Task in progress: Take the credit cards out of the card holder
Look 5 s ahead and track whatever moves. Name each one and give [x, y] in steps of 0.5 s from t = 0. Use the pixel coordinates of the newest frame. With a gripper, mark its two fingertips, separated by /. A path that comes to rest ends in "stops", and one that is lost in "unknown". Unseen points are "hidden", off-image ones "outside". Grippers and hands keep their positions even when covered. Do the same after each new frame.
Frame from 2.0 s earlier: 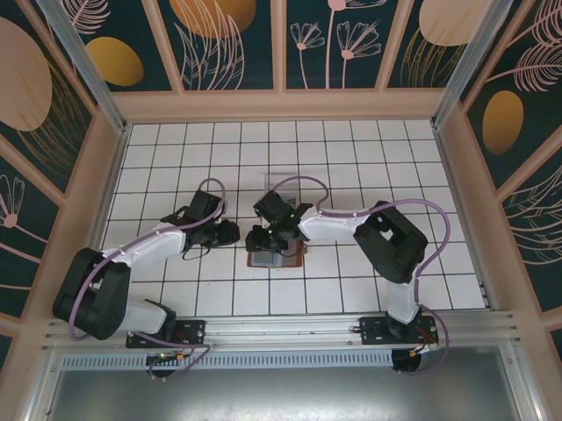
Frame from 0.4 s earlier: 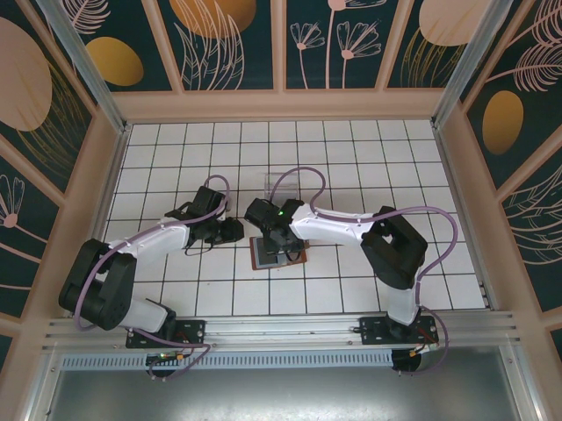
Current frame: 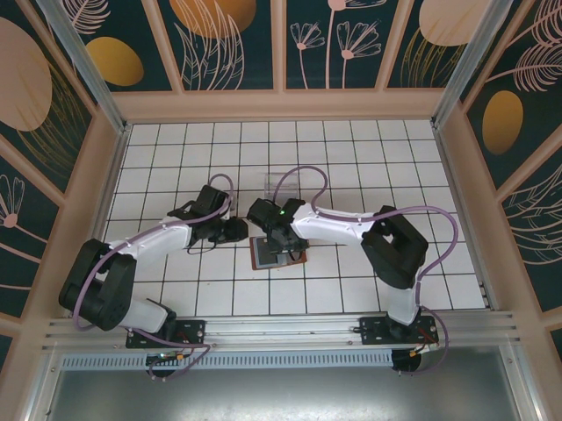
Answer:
robot's left gripper: [240, 226]/[248, 225] [253, 235]/[261, 235] [255, 242]/[263, 241] [254, 243]/[263, 243] [256, 246]/[262, 246] [256, 246]/[262, 246] [256, 246]/[262, 246] [256, 245]/[261, 245] [254, 245]/[261, 245] [250, 244]/[260, 244] [248, 244]/[258, 244]
robot's right gripper: [278, 249]/[292, 246] [294, 253]/[307, 251] [293, 249]/[306, 247] [276, 238]/[285, 238] [264, 239]/[269, 240] [266, 245]/[275, 246] stops

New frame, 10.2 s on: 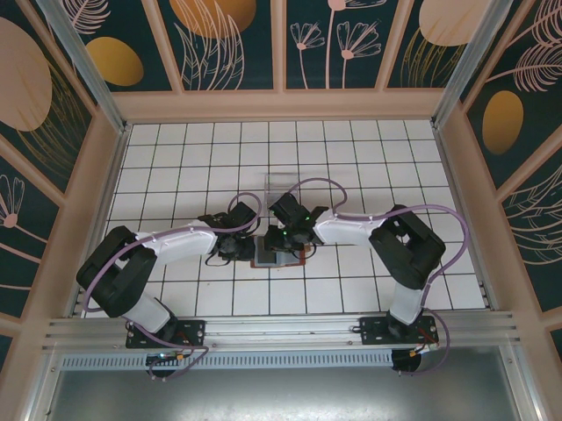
black credit card: [267, 250] [268, 250] [269, 250] [269, 250] [269, 250] [269, 250] [270, 250] [275, 250] [284, 247] [286, 227] [286, 207]
robot's left gripper: [245, 246]/[253, 246] [250, 235]/[259, 234] [254, 239]/[263, 239] stops
robot's right gripper: [265, 247]/[272, 247] [269, 248]/[275, 248] [270, 245]/[276, 246] [272, 246]/[277, 246] [273, 247]/[277, 248] [275, 248]/[276, 248] [277, 248]/[277, 248] [282, 247]/[282, 248] [291, 244]/[291, 244] [291, 224]/[292, 224] [289, 204]/[289, 204]

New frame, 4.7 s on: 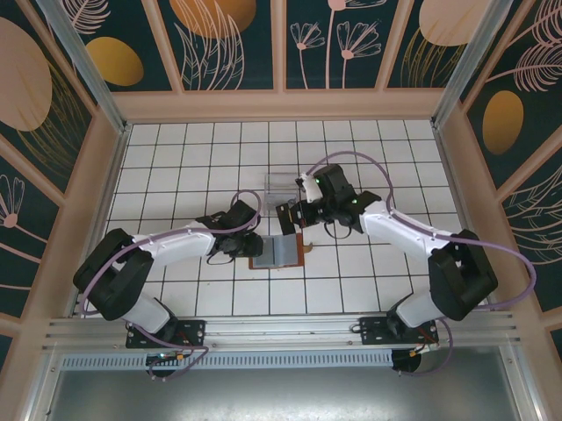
black credit card: [285, 219] [286, 201] [285, 196] [283, 191] stops
robot's left gripper: [252, 241]/[262, 241] [251, 239]/[261, 239] [251, 239]/[262, 239] [250, 237]/[262, 236] [250, 236]/[261, 236] [250, 236]/[261, 236] [249, 237]/[261, 236] [248, 235]/[260, 235] [248, 235]/[260, 234] [247, 233]/[259, 233] [245, 231]/[257, 231]
robot's right gripper: [289, 215]/[289, 215] [287, 196]/[287, 196] [282, 182]/[282, 181] [279, 180]/[279, 180] [280, 186]/[279, 186] [278, 192]/[278, 190] [278, 190]/[277, 184] [278, 186]/[278, 179] [278, 181]/[277, 173] [276, 179]/[277, 171] [272, 178]/[275, 175]

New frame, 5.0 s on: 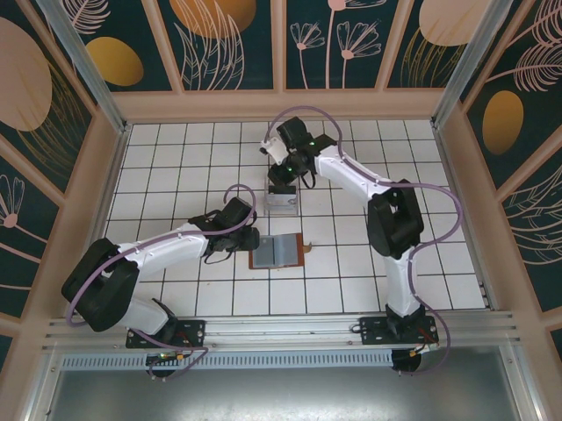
robot's left gripper: [245, 231]/[257, 231] [236, 222]/[248, 221] [225, 214]/[238, 212] [223, 216]/[236, 213] [221, 214]/[235, 212] [221, 215]/[234, 213] [221, 215]/[234, 213] [222, 215]/[235, 213] [234, 215]/[246, 214] [251, 233]/[261, 232] [251, 243]/[260, 242]
robot's right gripper: [272, 178]/[275, 175] [269, 186]/[271, 186] [256, 223]/[261, 223] [249, 239]/[256, 239] [247, 248]/[255, 248] [246, 253]/[255, 253] [252, 254]/[261, 254] [265, 250]/[276, 249] [278, 247]/[291, 246] [291, 242]/[305, 242] [266, 239]/[276, 240]

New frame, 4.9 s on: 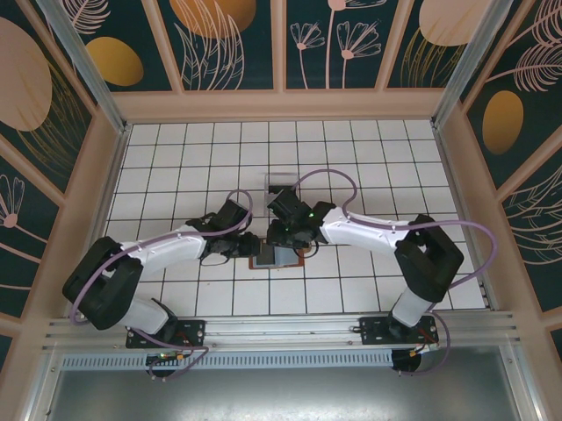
robot's right gripper: [270, 240]/[281, 241] [262, 243]/[270, 245] [263, 246]/[271, 247] [267, 245]/[275, 247] [267, 243]/[275, 244] [267, 242]/[275, 243] [267, 242]/[275, 244] [268, 246]/[275, 247] [270, 246]/[274, 247] [271, 245]/[272, 245] [277, 243]/[277, 243]

